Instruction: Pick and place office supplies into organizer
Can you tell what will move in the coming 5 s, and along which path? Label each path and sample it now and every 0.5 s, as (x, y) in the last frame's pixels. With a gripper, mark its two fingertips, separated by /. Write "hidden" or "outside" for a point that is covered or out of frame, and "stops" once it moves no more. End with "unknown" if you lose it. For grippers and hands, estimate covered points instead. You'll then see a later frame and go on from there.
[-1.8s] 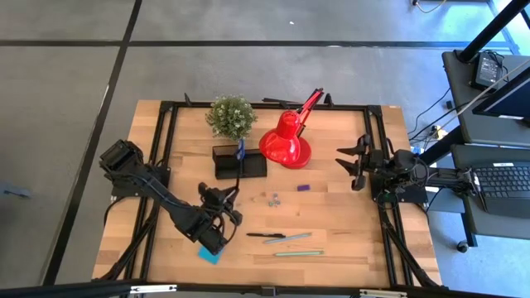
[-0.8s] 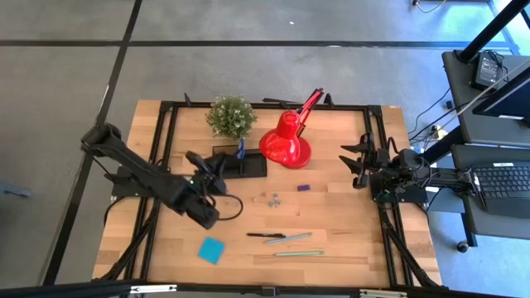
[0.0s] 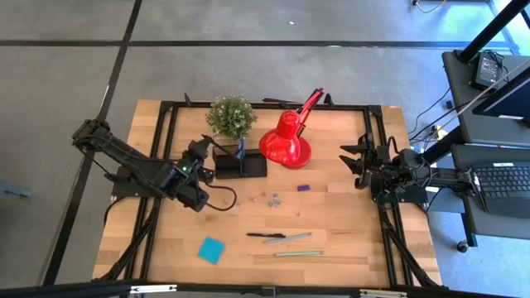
robot's left gripper: (211, 137)/(210, 139) (207, 135)/(206, 137) (205, 131)/(203, 133) (208, 132)/(206, 134) (210, 136)/(208, 137) (211, 135)/(207, 138) (209, 130)/(205, 134) (229, 164)/(230, 170) (267, 190)/(266, 196) (278, 216)/(275, 223) (279, 232)/(277, 240)

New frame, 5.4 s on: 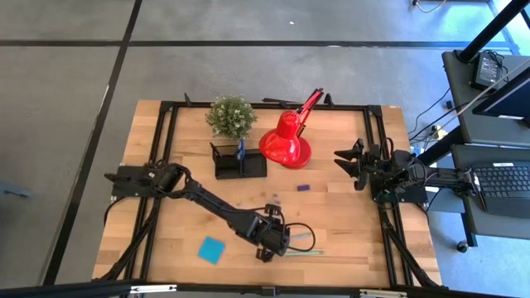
black capped pen: hidden hidden (264, 238) hidden hidden hidden (239, 173) (236, 151) (228, 144) (222, 145) (223, 146)
robot's left gripper: (279, 228)/(278, 235) (279, 229)/(278, 236) (278, 231)/(277, 238) (276, 232)/(275, 237) (276, 235)/(275, 236) (284, 227)/(284, 229) (265, 182)/(265, 183) (240, 141)/(240, 143) (230, 136)/(231, 137) (223, 140)/(224, 141) (224, 142)/(225, 143)

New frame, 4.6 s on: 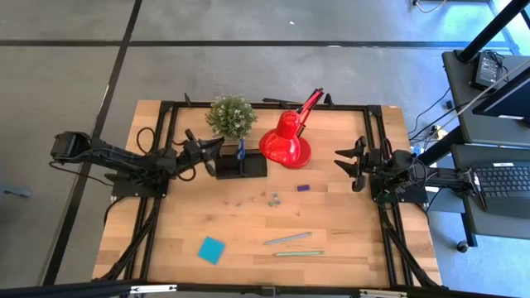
black capped pen: (221, 145) (224, 147) (227, 149) (229, 151) stops
robot's left gripper: (223, 139)/(223, 141) (225, 142)/(226, 143) (229, 145)/(229, 146) (231, 148)/(231, 150) (230, 147)/(232, 150) (229, 143)/(230, 147) (240, 152)/(241, 158) (268, 172)/(267, 180) (294, 205)/(292, 213) (298, 226)/(296, 234) (289, 234)/(288, 242)

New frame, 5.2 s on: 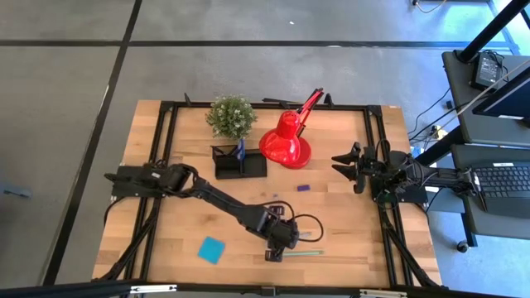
light blue pen: (287, 238) (287, 238) (289, 237) (289, 235) (287, 233) (278, 225) (268, 215) stops
robot's left gripper: (283, 234)/(282, 242) (275, 236)/(275, 243) (272, 237)/(272, 240) (271, 236)/(271, 237) (271, 234)/(271, 234) (258, 216)/(258, 216) (247, 210)/(247, 211) stops
robot's right gripper: (332, 166)/(332, 159) (332, 166)/(332, 159) (332, 166)/(332, 159) (332, 166)/(332, 159) (333, 170)/(332, 162) (320, 174)/(320, 167) (318, 175)/(318, 167) (313, 180)/(313, 171) (307, 180)/(307, 172) stops

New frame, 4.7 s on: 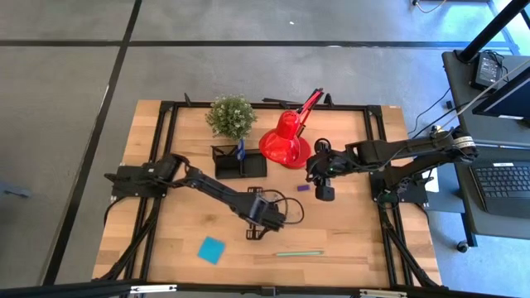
light blue pen: (268, 218) (263, 213) (259, 210) (258, 210) (259, 209) stops
robot's left gripper: (257, 214)/(257, 215) (245, 206)/(245, 207) (244, 208)/(244, 208) (245, 206)/(245, 207) (248, 208)/(248, 209) (247, 207)/(247, 208) (248, 205)/(248, 207) (249, 204)/(248, 206) (246, 202)/(244, 208) (224, 193)/(223, 201) (215, 188)/(215, 195)
robot's right gripper: (306, 180)/(306, 171) (302, 179)/(303, 171) (299, 178)/(300, 170) (296, 178)/(297, 169) (296, 178)/(297, 169) (295, 178)/(295, 169) (291, 193)/(290, 184) (286, 204)/(286, 195) (286, 202)/(287, 194) (285, 202)/(285, 194) (285, 210)/(285, 202)

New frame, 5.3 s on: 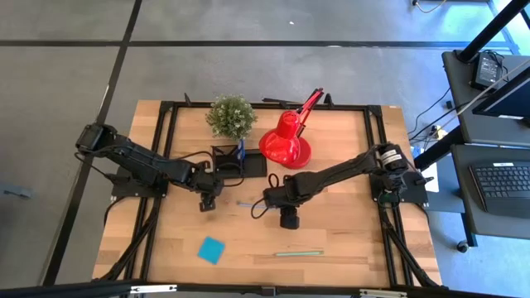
robot's left gripper: (216, 185)/(217, 193) (217, 184)/(218, 191) (217, 184)/(218, 192) (216, 185)/(217, 192) (216, 185)/(217, 192) (216, 185)/(217, 192) (216, 185)/(217, 192) (216, 185)/(217, 192) (216, 185)/(216, 192) (217, 196)/(214, 203) (227, 193)/(224, 198)
robot's right gripper: (284, 212)/(285, 204) (281, 213)/(281, 205) (283, 212)/(284, 204) (282, 212)/(282, 205) (283, 213)/(284, 205) (283, 211)/(284, 207) (283, 209)/(283, 208) (283, 208)/(283, 208) (287, 209)/(287, 208) (297, 203)/(297, 203) (292, 203)/(292, 202)

